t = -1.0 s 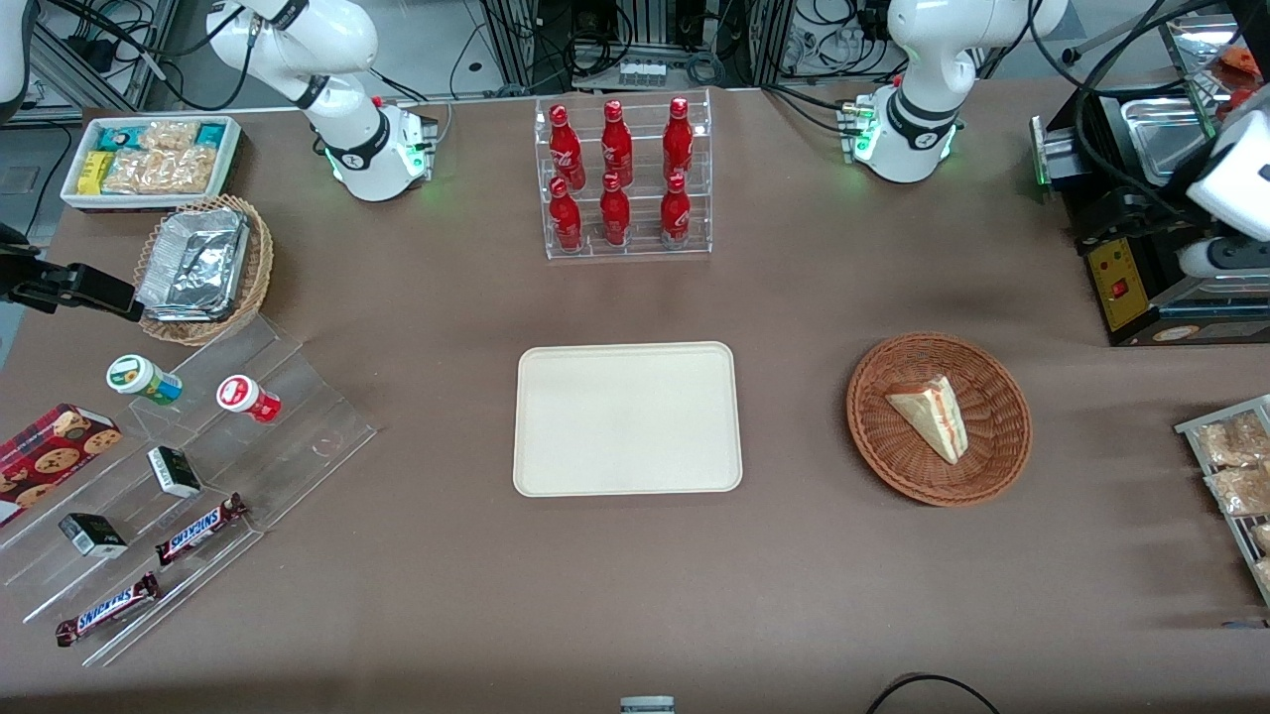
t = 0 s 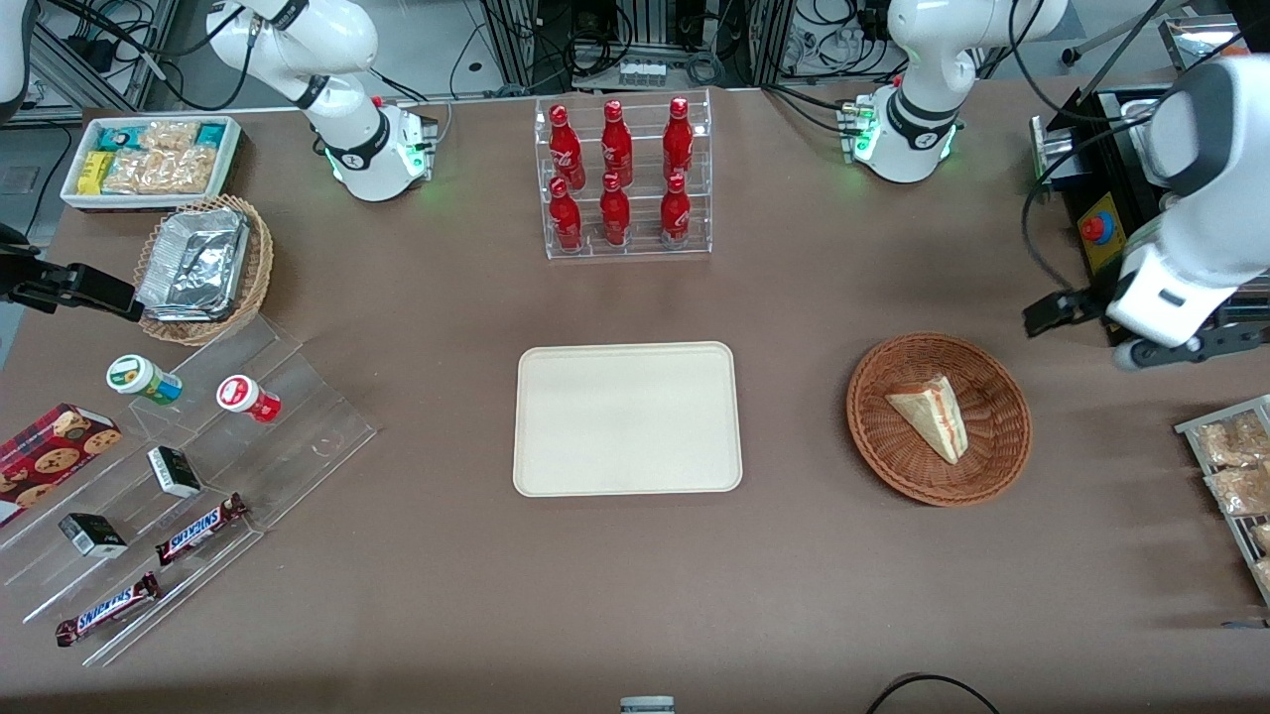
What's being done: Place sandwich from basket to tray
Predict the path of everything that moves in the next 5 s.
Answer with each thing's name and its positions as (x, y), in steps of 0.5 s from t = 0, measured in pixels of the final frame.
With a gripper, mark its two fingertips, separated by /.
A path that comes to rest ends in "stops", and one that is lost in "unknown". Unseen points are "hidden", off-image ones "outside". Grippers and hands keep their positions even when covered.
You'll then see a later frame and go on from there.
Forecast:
wrapped triangular sandwich: (933, 416) (933, 416) (933, 416) (933, 416) (933, 416) (933, 416) (931, 422) (859, 421) (776, 416) (707, 414) (676, 419)
right robot gripper: (1139, 363)/(1179, 359) (1085, 385)/(1120, 378) (1031, 407)/(1061, 397) (976, 428)/(1002, 416) (952, 419)/(976, 405) (945, 417)/(965, 403) (941, 422)/(960, 411) (857, 421)/(880, 411) (766, 418)/(791, 414) (693, 418)/(719, 418) (662, 426)/(689, 426)

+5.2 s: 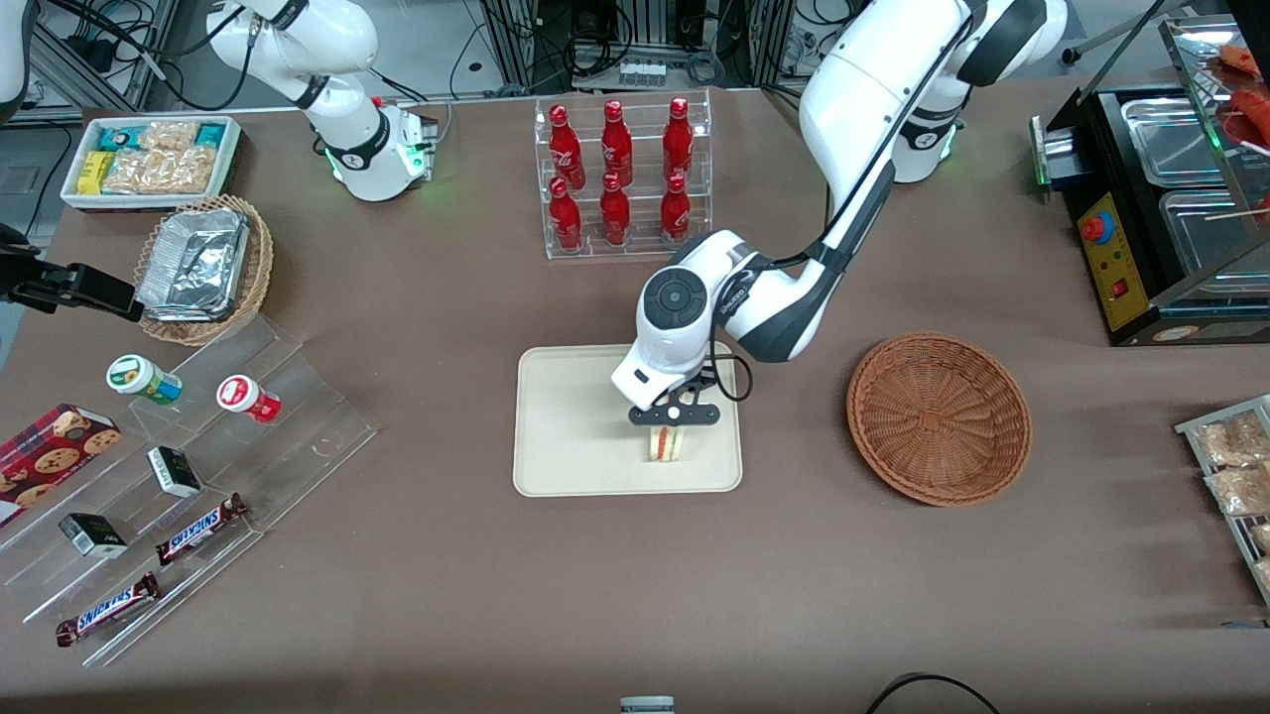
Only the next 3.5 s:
right robot gripper: (653, 428)/(681, 428) (653, 432)/(681, 432) (651, 432)/(683, 432) (649, 434)/(687, 434) (704, 444)/(740, 440) (811, 453)/(848, 449) (921, 462)/(959, 458) (1030, 472)/(1070, 468)

